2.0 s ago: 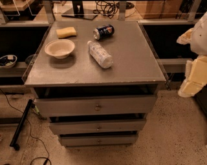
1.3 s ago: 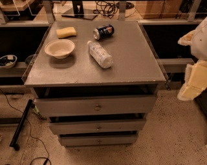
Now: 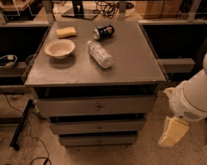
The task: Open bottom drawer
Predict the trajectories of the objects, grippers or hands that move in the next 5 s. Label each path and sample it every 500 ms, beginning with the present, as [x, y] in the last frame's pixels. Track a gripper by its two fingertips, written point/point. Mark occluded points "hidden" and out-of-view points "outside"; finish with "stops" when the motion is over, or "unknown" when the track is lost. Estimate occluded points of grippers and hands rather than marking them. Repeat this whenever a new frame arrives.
robot gripper with yellow fingers: [165, 91]/[162, 144] [164, 94]/[160, 148] [158, 101]/[155, 152] [151, 110]/[149, 158] [148, 114]/[146, 160] [142, 118]/[140, 161] [135, 120]/[134, 162] [133, 123]/[132, 164] [132, 125]/[130, 164] [133, 130]/[130, 164] [133, 131]/[129, 164]

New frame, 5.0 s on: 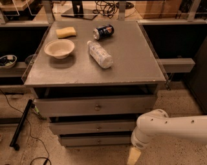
robot gripper with yellow fingers: [133, 131]/[129, 164] [131, 132]/[128, 164] [129, 132]/[127, 164] [128, 133]/[126, 164] [127, 133]/[125, 163] [127, 134]/[124, 163] [126, 136]/[124, 164] [127, 138]/[125, 164] [127, 139]/[124, 164] [126, 138]/[123, 164] [125, 137]/[121, 163]

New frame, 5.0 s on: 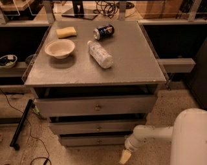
robot gripper with yellow fingers: [125, 137]/[121, 163] [125, 136]/[120, 163] [124, 135]/[117, 160] [123, 134]/[116, 159] [123, 132]/[115, 157] [120, 132]/[113, 153] [120, 132]/[113, 153] [119, 133]/[111, 155] [118, 133]/[112, 153] [117, 135]/[113, 148] [117, 136]/[115, 145]

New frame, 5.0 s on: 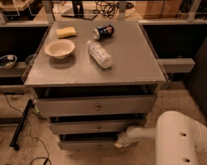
robot gripper with yellow fingers: [117, 136]/[115, 145] [117, 136]/[115, 145] [117, 136]/[115, 145] [117, 137]/[115, 146] [121, 151]/[120, 154] [121, 151]/[120, 154] [121, 151]/[120, 154] [122, 149]/[119, 157] [125, 143]/[119, 163] [126, 139]/[117, 164] [120, 137]/[112, 163]

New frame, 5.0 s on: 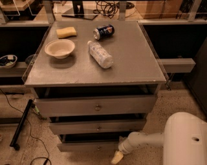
robot gripper with yellow fingers: [120, 137]/[112, 163] [120, 137]/[112, 163] [120, 137]/[112, 162] [118, 139]/[112, 158] [116, 140]/[114, 150] [116, 141]/[114, 150] [116, 141]/[114, 150] [116, 143]/[114, 149] [115, 143]/[114, 149] stops

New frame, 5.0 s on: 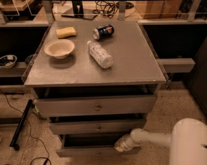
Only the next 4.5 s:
robot gripper with yellow fingers: [115, 145]/[115, 148] [116, 149]/[116, 153] [117, 150]/[117, 153] [118, 147]/[116, 158] [124, 139]/[116, 164] [123, 140]/[116, 164] [122, 142]/[116, 164] [122, 142]/[116, 163] [121, 142]/[115, 159] [121, 143]/[116, 155]

